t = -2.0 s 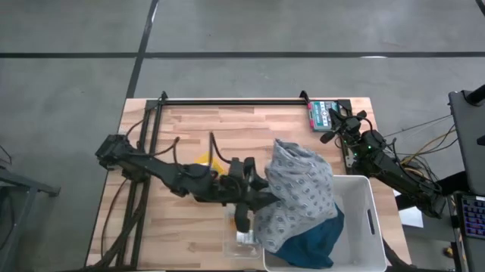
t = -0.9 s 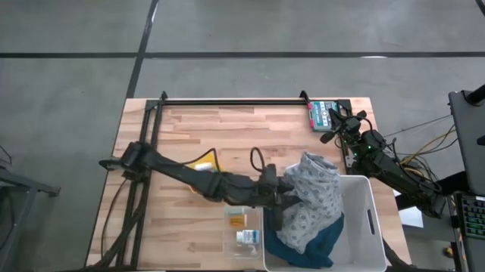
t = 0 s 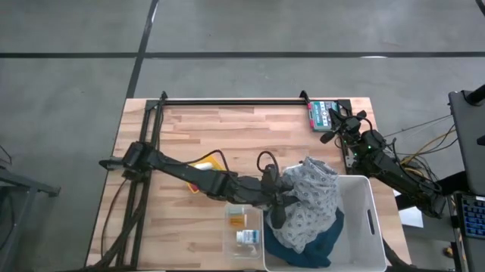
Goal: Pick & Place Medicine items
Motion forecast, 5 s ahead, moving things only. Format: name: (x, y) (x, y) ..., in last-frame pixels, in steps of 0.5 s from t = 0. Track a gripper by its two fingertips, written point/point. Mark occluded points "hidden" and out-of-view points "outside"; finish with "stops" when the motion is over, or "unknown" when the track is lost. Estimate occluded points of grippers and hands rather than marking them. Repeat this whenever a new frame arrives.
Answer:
robot's left gripper: (301, 191)/(303, 197) (295, 193)/(296, 199) (293, 194)/(295, 199) (293, 189)/(296, 198) (293, 186)/(297, 201) (296, 183)/(300, 203) (298, 183)/(301, 202) (295, 173)/(298, 186) (294, 166)/(295, 173) (293, 159)/(294, 166) (295, 149)/(296, 156)

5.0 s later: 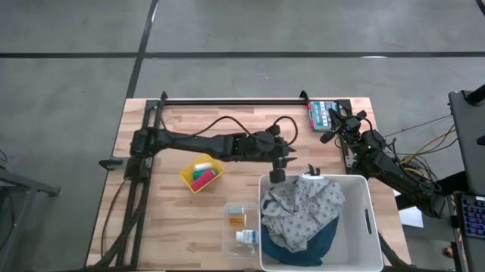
robot's left gripper: (295, 149)/(296, 156) (299, 157)/(299, 164) (303, 166)/(303, 172) (305, 177)/(304, 184) (304, 199)/(303, 206) (301, 214)/(299, 222) (293, 210)/(290, 218) (280, 203)/(276, 211) (276, 206)/(272, 214) (278, 197)/(273, 205) (284, 169)/(282, 177)

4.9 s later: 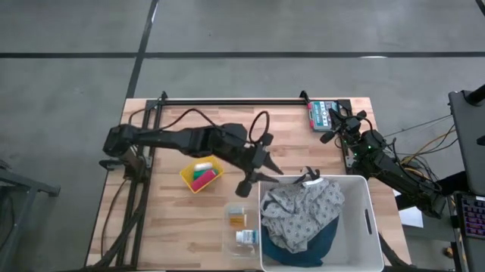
robot's left gripper: (282, 175)/(279, 183) (298, 156)/(297, 163) (306, 148)/(305, 155) (304, 151)/(303, 157) (303, 158)/(301, 164) (303, 162)/(302, 168) (297, 148)/(295, 155) (280, 150)/(279, 157) (251, 152)/(250, 159) (229, 157)/(227, 163) (208, 158)/(207, 164)

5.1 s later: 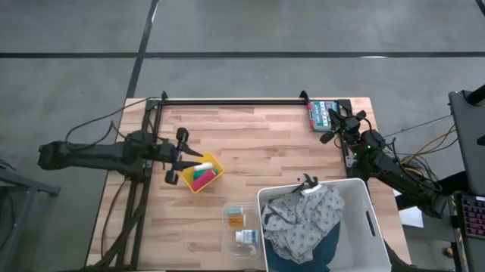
robot's left gripper: (204, 158)/(203, 164) (189, 158)/(187, 165) (183, 159)/(181, 165) (187, 161)/(186, 167) (192, 159)/(191, 165) stops

